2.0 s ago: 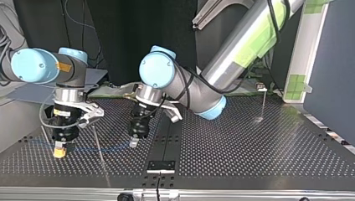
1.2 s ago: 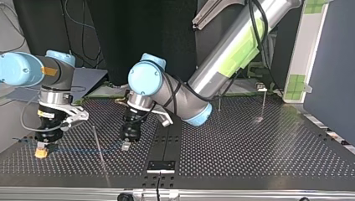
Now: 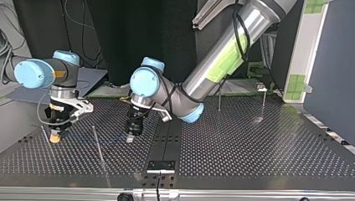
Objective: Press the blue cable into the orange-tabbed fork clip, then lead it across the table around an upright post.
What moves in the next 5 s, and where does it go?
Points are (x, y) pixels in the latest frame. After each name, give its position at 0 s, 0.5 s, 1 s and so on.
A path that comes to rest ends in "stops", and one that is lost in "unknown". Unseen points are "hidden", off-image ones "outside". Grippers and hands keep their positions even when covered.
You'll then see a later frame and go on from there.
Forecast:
blue cable: (120, 138) (123, 134) (126, 131) (127, 131) (127, 131) (128, 131) (128, 130) stops
robot's left gripper: (130, 141) (132, 137) (132, 134) (133, 133) (133, 133) (133, 133) (133, 133) (134, 132) (134, 132) (134, 132) (138, 130)
robot's right gripper: (58, 136) (76, 125) (83, 118) (90, 110) (97, 104) (102, 96) (100, 92) (101, 87) (103, 83) stops

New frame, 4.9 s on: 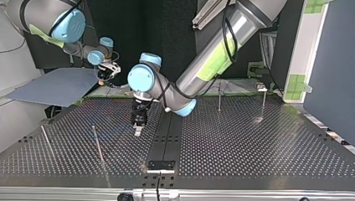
robot's left gripper: (137, 131) (143, 128) (144, 125) (145, 118) (147, 114) (135, 119) (127, 112) (112, 116) (105, 118) (107, 128) (109, 128)

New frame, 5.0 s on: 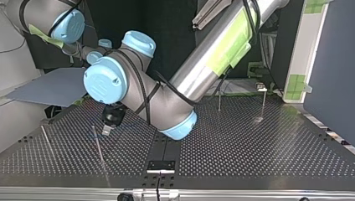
blue cable: (132, 123) (132, 123) (132, 123) (133, 123) (133, 123) (134, 123) (135, 123) (137, 122) stops
robot's left gripper: (109, 128) (105, 126) (109, 127) (118, 129) (118, 129) (117, 129) (119, 128) (120, 133) (125, 135) (135, 130) (140, 119)

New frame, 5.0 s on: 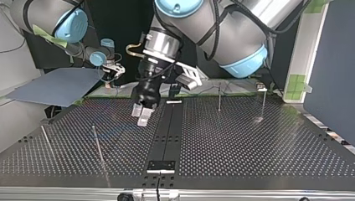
robot's left gripper: (140, 119) (149, 111) (160, 102) (172, 93) (179, 83) (187, 76) (194, 66) (200, 54) (202, 48) stops

